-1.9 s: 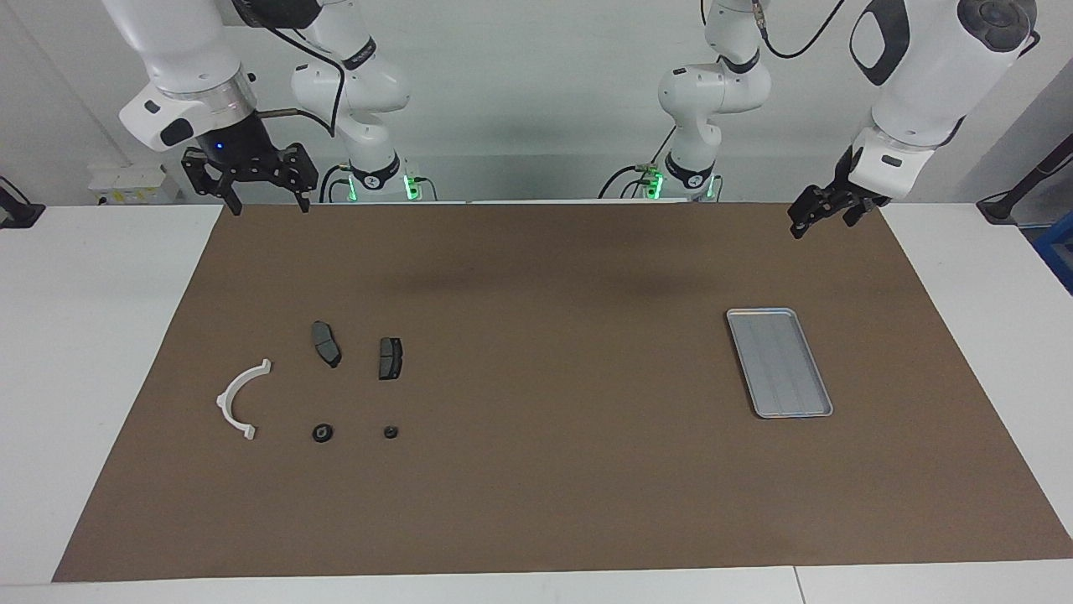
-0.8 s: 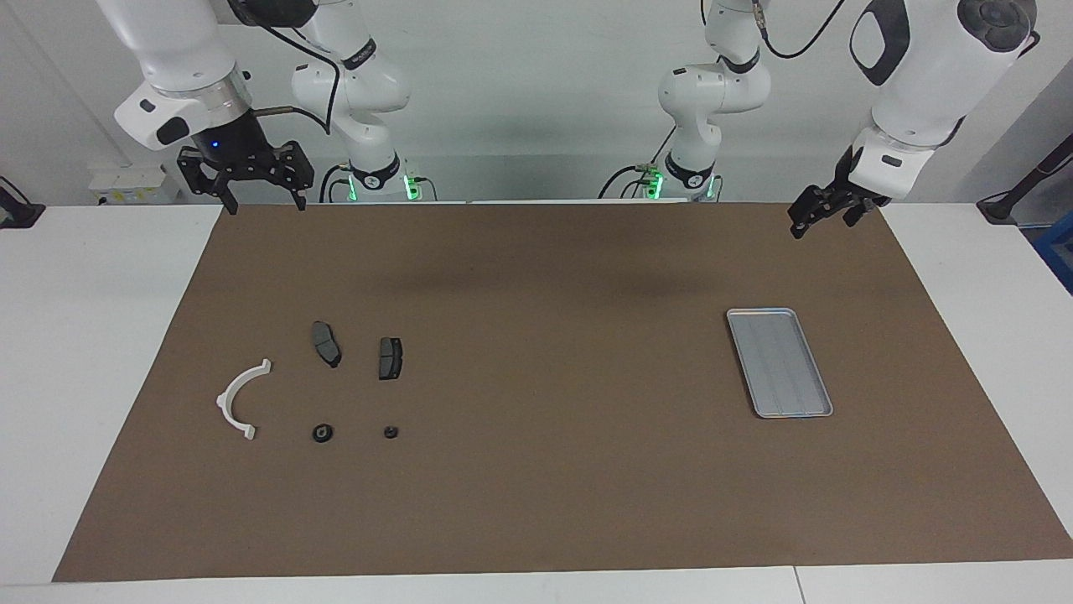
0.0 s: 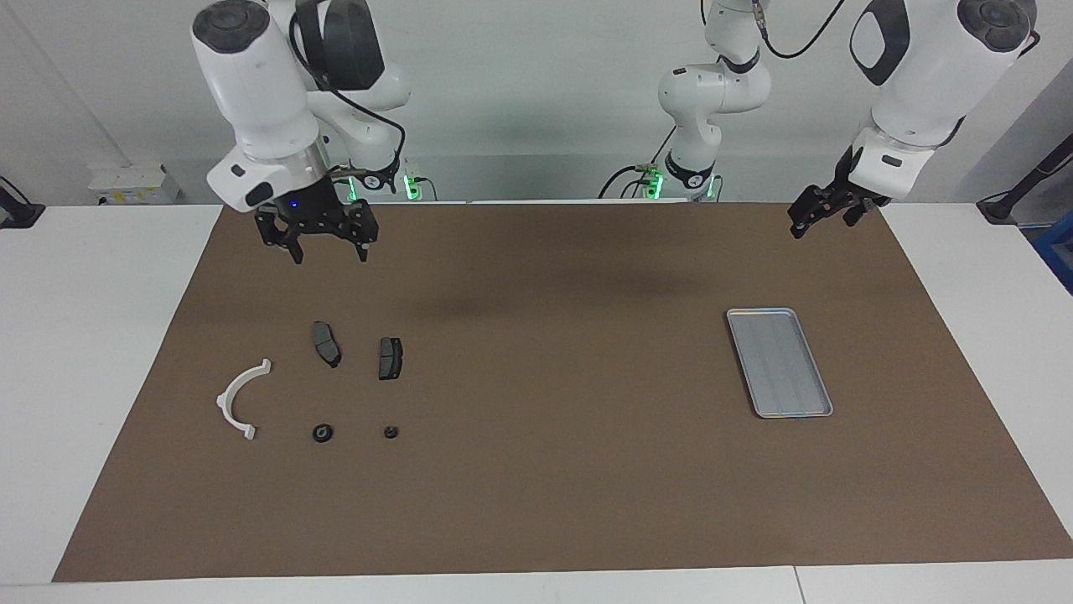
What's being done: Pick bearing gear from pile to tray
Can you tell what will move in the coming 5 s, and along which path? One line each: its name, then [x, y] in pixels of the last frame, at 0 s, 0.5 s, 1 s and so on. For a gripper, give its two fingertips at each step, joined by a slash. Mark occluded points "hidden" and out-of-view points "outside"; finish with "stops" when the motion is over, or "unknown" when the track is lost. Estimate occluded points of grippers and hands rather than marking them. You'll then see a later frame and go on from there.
small black bearing gear: [391, 431] [391, 431] [391, 431] [391, 431] [391, 431] [391, 431] [391, 431] [391, 431] [381, 415] [387, 353] [528, 309]
robot's right gripper: [302, 259]/[361, 257] [355, 350]/[407, 351] [366, 404]/[415, 406] [363, 423]/[411, 427] [362, 428]/[410, 435] [366, 431]/[409, 437] [370, 431]/[407, 437] [380, 433]/[396, 435] [380, 429]/[392, 431] [375, 353]/[389, 355] [530, 297]/[541, 303]

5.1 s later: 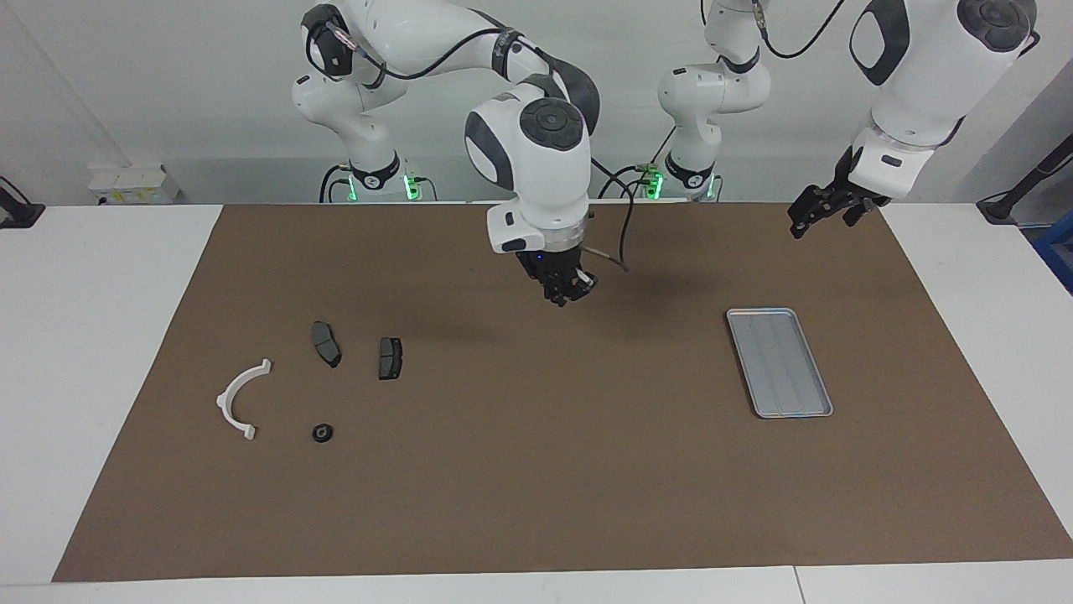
small black bearing gear: [560, 302] [602, 327] [603, 347] stops
robot's left gripper: [799, 234]/[848, 221] [799, 234]/[848, 221] [799, 234]/[848, 221] [799, 234]/[848, 221] [799, 234]/[848, 221] [799, 233]/[848, 221] [764, 241]/[810, 227] [657, 303]/[700, 288] [589, 358]/[628, 340] [583, 360]/[614, 345] [584, 358]/[611, 345]
robot's right gripper: [550, 297]/[561, 303] [594, 322]/[604, 328] [596, 343]/[605, 349] [594, 348]/[603, 354] [571, 337]/[600, 357] [517, 334]/[562, 355] [379, 362]/[434, 368] [291, 401]/[344, 400] [294, 411]/[344, 412] [299, 422]/[346, 428] [298, 428]/[345, 434]

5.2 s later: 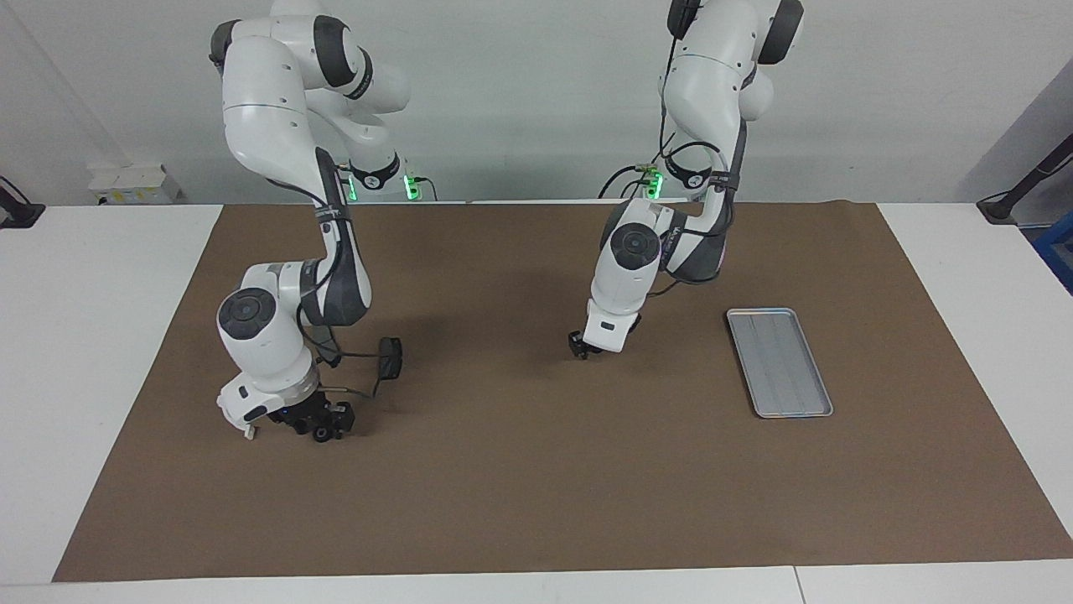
small black bearing gear: [597, 347] [597, 347] [645, 338] [747, 326] [764, 332] stops
large black bearing gear: [322, 433] [320, 433] [315, 419] [331, 365] [431, 293] [560, 284] [588, 332] [585, 349] stops
robot's left gripper: [584, 358]/[611, 345] [587, 356]/[606, 347] [626, 347]/[635, 343] [758, 330]/[769, 328] [761, 333]/[771, 333] [770, 331]/[780, 331] [767, 332]/[778, 332] [761, 334]/[777, 334] [751, 333]/[793, 330] [654, 339]/[693, 325] [601, 351]/[638, 333]
robot's right gripper: [302, 431]/[340, 436] [309, 433]/[327, 436] [309, 424]/[327, 427] [304, 364]/[324, 367] [445, 271]/[464, 278] [553, 282]/[569, 291] [582, 331]/[596, 339] [579, 347]/[593, 355] [555, 350]/[590, 372] [519, 367]/[558, 390] [437, 381]/[483, 396]

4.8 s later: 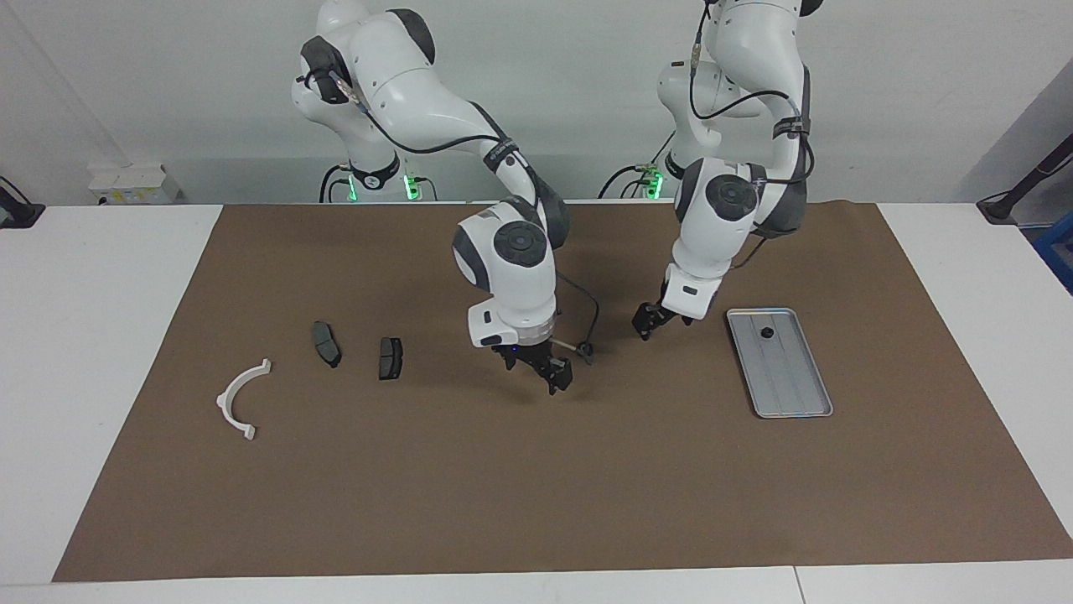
large black bearing gear: [583, 349] [583, 349] [583, 349] [583, 349] [583, 349] [583, 349] [583, 349] [592, 349] [651, 346] [755, 347] [768, 356]
robot's left gripper: [622, 343]/[660, 327] [569, 355]/[605, 336] [567, 355]/[599, 338] [571, 358]/[600, 343] [574, 359]/[599, 345] [575, 358]/[598, 346] [576, 359]/[598, 347] [587, 358]/[600, 350] [649, 353]/[663, 346] [761, 357]/[776, 353] [773, 375]/[788, 371]
robot's right gripper: [480, 376]/[523, 396] [390, 378]/[442, 384] [305, 324]/[363, 321] [256, 234]/[318, 231] [252, 216]/[313, 213] [252, 221]/[312, 219] [246, 227]/[308, 225] stops

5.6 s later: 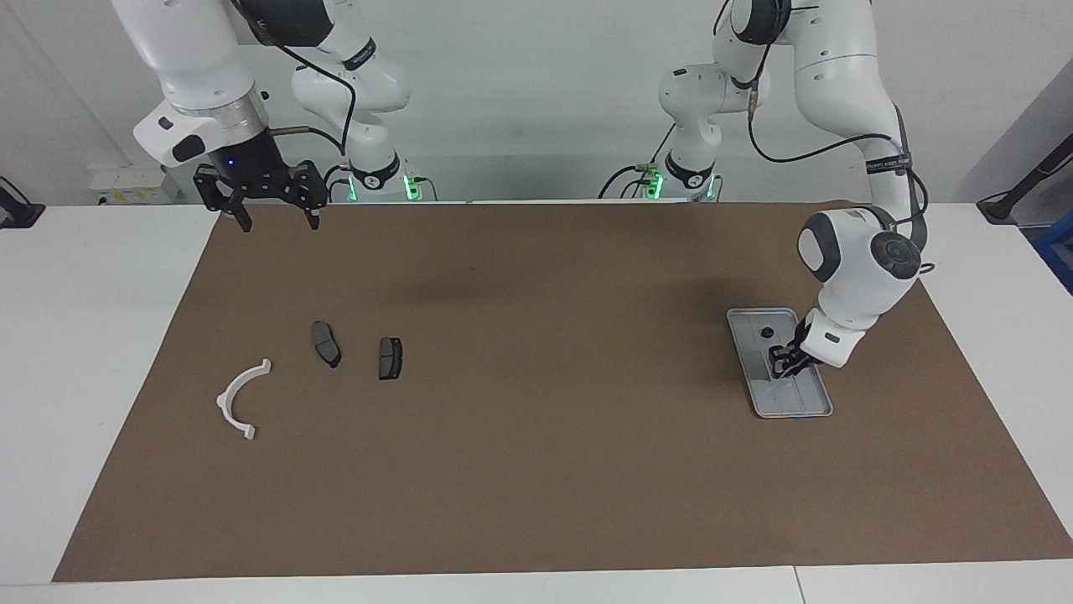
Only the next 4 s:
robot's left gripper: [779, 376]/[794, 373] [775, 376]/[790, 373] [773, 366]/[815, 358] [813, 274]/[859, 264] [808, 249]/[856, 241] [816, 255]/[866, 247] [819, 254]/[869, 246] [819, 250]/[870, 242] [818, 241]/[869, 234]

